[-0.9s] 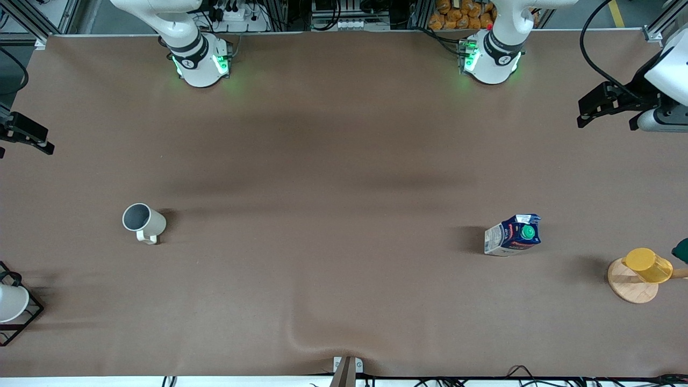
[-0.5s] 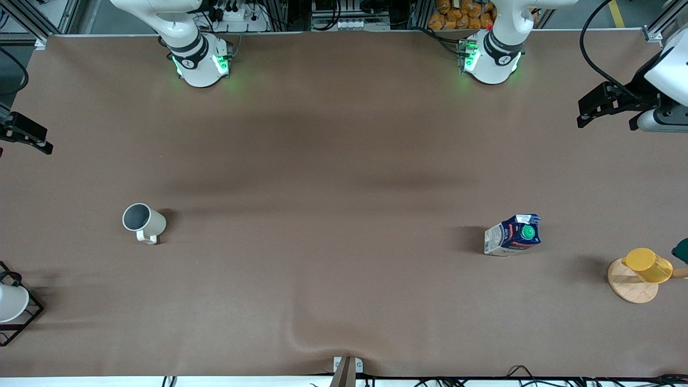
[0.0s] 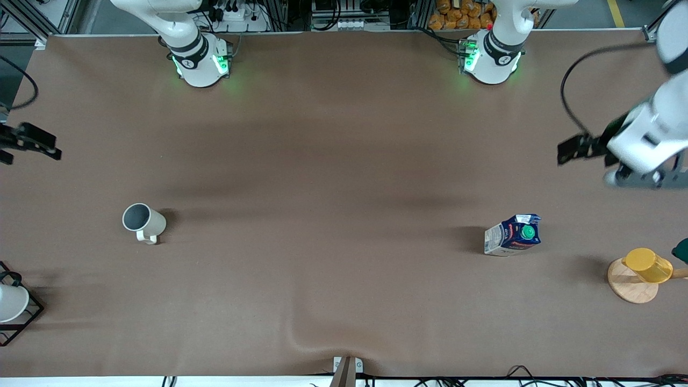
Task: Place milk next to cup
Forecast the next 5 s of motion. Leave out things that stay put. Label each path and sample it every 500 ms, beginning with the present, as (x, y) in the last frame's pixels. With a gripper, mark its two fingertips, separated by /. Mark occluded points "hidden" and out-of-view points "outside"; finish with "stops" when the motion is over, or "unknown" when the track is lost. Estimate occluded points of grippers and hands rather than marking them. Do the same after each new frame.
white mug: (144, 223) (144, 223) (144, 223) (149, 222) (172, 216) (236, 212) (280, 214) (325, 215) (349, 216) stops
blue and white milk carton: (512, 235) (512, 235) (512, 235) (512, 235) (512, 235) (510, 234) (500, 225) (489, 216) (482, 210) (461, 198) (410, 178)
robot's left gripper: (560, 161)/(604, 162) (534, 204)/(573, 206) (512, 213)/(549, 216) (509, 219)/(545, 221) (507, 226)/(542, 228) (520, 233)/(537, 234) (528, 236)/(541, 237) (500, 210)/(512, 211) (487, 203)/(500, 203) (466, 192)/(478, 192) (399, 160)/(411, 158)
robot's right gripper: (13, 160)/(58, 156) (70, 212)/(105, 208) (102, 224)/(130, 219) (127, 220)/(133, 219) (150, 212)/(151, 212) (221, 201)/(222, 202) (295, 198)/(296, 198) (340, 203)/(341, 203) (337, 203)/(343, 208) (285, 199)/(310, 219) (173, 215)/(203, 229)

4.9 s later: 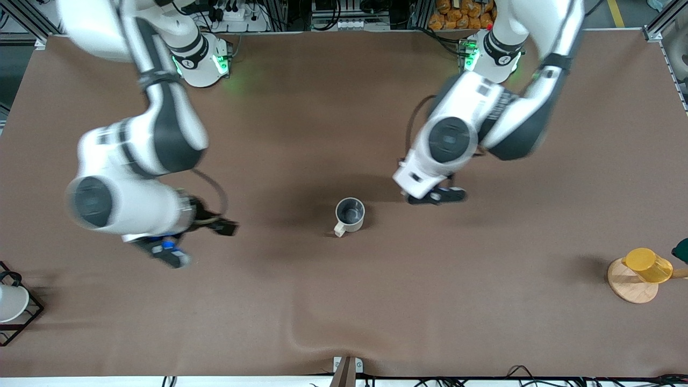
blue and white milk carton: (418, 178) (386, 176) (353, 174) stops
robot's left gripper: (418, 168)/(430, 167) (353, 151)/(364, 150) (346, 165)/(357, 164) (349, 171)/(360, 170) (344, 172)/(364, 170) (339, 160)/(372, 157) (399, 179)/(437, 169) (487, 169)/(528, 163) (535, 122)/(579, 121) (569, 110)/(615, 112) (578, 119)/(624, 120)
robot's right gripper: (204, 209)/(234, 225) (96, 224)/(125, 229) (79, 218)/(110, 221) (16, 152)/(56, 153) (14, 144)/(55, 145) outside/(40, 144) outside/(41, 148) stops

